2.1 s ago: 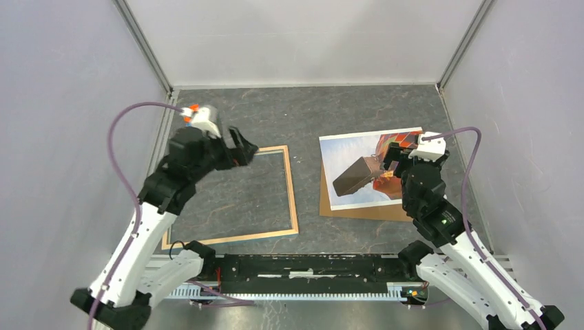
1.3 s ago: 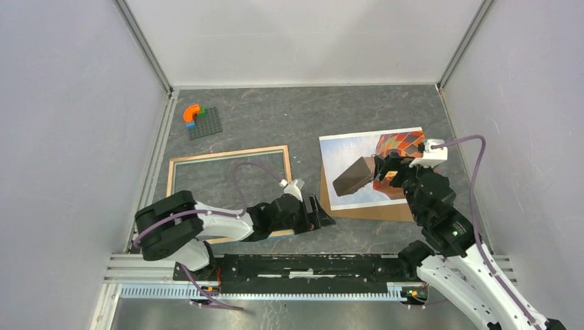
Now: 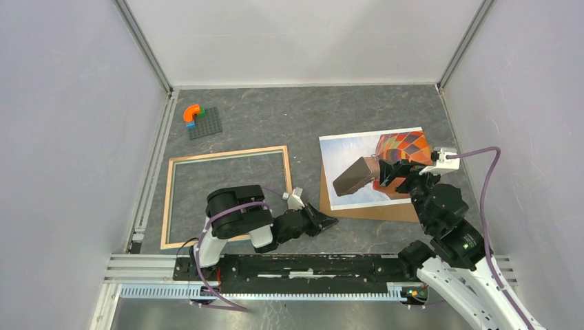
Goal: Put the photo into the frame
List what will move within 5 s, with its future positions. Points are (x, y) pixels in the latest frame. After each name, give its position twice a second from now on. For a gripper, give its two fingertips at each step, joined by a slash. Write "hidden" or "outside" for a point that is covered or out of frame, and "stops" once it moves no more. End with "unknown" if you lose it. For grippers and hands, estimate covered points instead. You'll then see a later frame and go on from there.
robot's left gripper: (337, 219)/(338, 219) (316, 201)/(316, 201) (251, 201)/(251, 201) (213, 205)/(232, 190) (246, 190)/(271, 186) (282, 160)/(305, 161) (279, 153)/(303, 159) (260, 148)/(286, 154) stops
robot's right gripper: (381, 159)/(409, 160) (377, 164)/(404, 165) (365, 178)/(392, 176) (347, 195)/(370, 188) (351, 207)/(369, 204) (350, 216)/(366, 214) (349, 221)/(362, 221) (342, 218)/(352, 219) (329, 211)/(338, 212) (325, 193)/(337, 195) (325, 185)/(340, 187)

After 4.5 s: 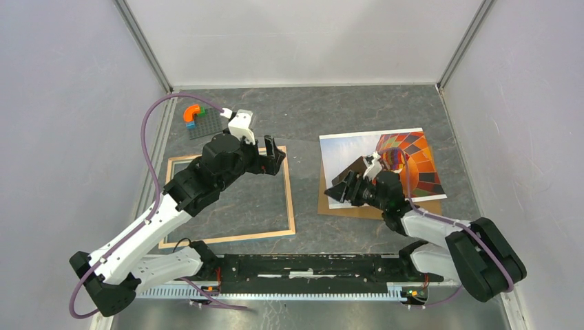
clear glazing sheet: (250, 189) (250, 189) (250, 189) (250, 189) (250, 189) (249, 189) (248, 189) (243, 189) (234, 187) (229, 187) (225, 187)
robot's left gripper: (257, 148)/(283, 153) (258, 148)/(284, 153) (257, 148)/(284, 153) (257, 148)/(284, 153) (271, 146)/(296, 152) (300, 136)/(323, 143) (290, 139)/(314, 146) stops
robot's right gripper: (325, 192)/(338, 194) (325, 184)/(340, 186) (309, 179)/(321, 178) (308, 175)/(319, 175) (300, 176)/(306, 178) (297, 175)/(300, 178) (296, 180)/(296, 180) (290, 183)/(290, 183) (280, 175)/(280, 175) (272, 174)/(272, 174) (266, 175)/(266, 175)

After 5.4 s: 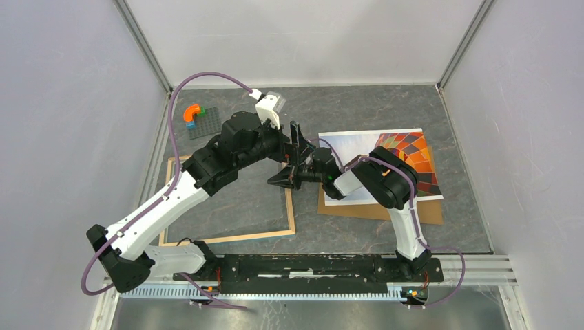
robot's right gripper: (269, 182)/(269, 182) (270, 183)/(270, 183) (271, 182)/(271, 182) (272, 182)/(272, 182) (273, 182)/(273, 182) (273, 181)/(273, 181) (274, 183)/(274, 183) (274, 183)/(274, 183) (274, 180)/(282, 184) (297, 175)/(316, 172) (305, 196)/(315, 193)

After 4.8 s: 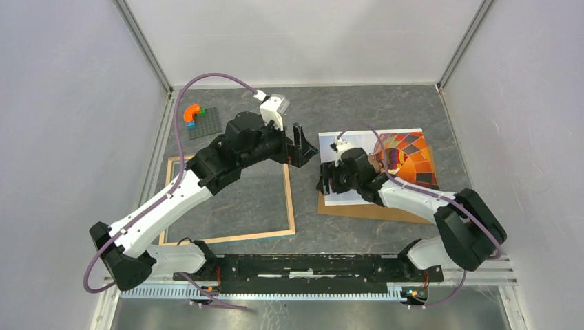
robot's left gripper: (294, 142)/(317, 150) (294, 144)/(317, 152) (294, 144)/(317, 152) (294, 144)/(317, 152) (295, 144)/(318, 151) (306, 167)/(328, 166) (317, 153)/(335, 145) (319, 142)/(334, 130) (325, 140)/(336, 128) (316, 142)/(331, 132) (319, 131)/(336, 122)
robot's right gripper: (317, 187)/(333, 183) (289, 196)/(295, 195) (283, 195)/(288, 195) (280, 197)/(287, 196) (343, 172)/(366, 167) (373, 187)/(394, 188) (369, 182)/(388, 183) (366, 182)/(384, 183) stops

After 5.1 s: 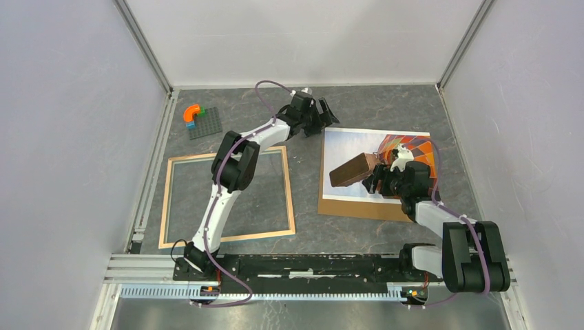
hot-air balloon photo: (380, 166) (380, 166) (380, 166) (379, 171) (377, 185) (378, 193) (378, 193) (379, 192) (382, 187) (305, 177) (258, 169)
robot's left gripper: (322, 131)/(338, 123) (329, 136)/(343, 127) (333, 133)/(340, 129) (331, 137)/(331, 137) (329, 151)/(329, 151) (326, 155)/(326, 155) (325, 156)/(325, 156) (320, 157)/(325, 154) (288, 117)/(311, 114) (225, 117)/(248, 121) (223, 109)/(247, 109)
robot's right gripper: (363, 182)/(379, 182) (362, 182)/(378, 181) (361, 182)/(377, 181) (355, 189)/(377, 187) (320, 192)/(344, 181) (313, 197)/(333, 189) (327, 192)/(335, 190) (335, 191)/(335, 191) (361, 182)/(361, 182) (264, 162)/(264, 162) (296, 161)/(296, 161)

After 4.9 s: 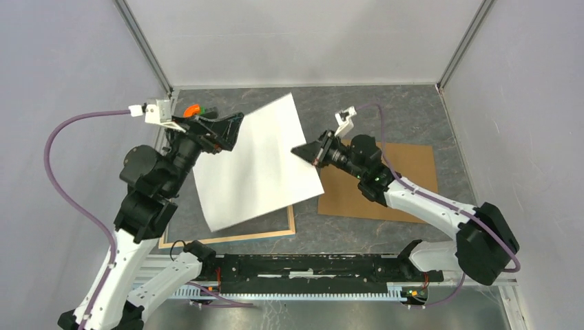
hot-air balloon photo: (256, 164) (264, 197) (253, 195) (238, 194) (229, 193) (224, 194) (225, 194) stops
robot's left gripper: (219, 110)/(243, 111) (259, 118)/(279, 117) (263, 121)/(282, 120) (263, 121)/(282, 119) (262, 121)/(281, 119) (261, 120)/(280, 118) (261, 119)/(279, 117) (263, 120)/(281, 118) (261, 119)/(279, 116) (272, 128)/(290, 123) (300, 179)/(322, 177)
robot's right gripper: (292, 150)/(292, 150) (307, 179)/(307, 179) (294, 181)/(294, 181) (276, 181)/(276, 181) (269, 181)/(269, 181) (263, 184)/(263, 184) (264, 186)/(268, 187) (253, 184)/(273, 184) (261, 180)/(284, 178) (335, 184)/(360, 182) (388, 191)/(413, 197)

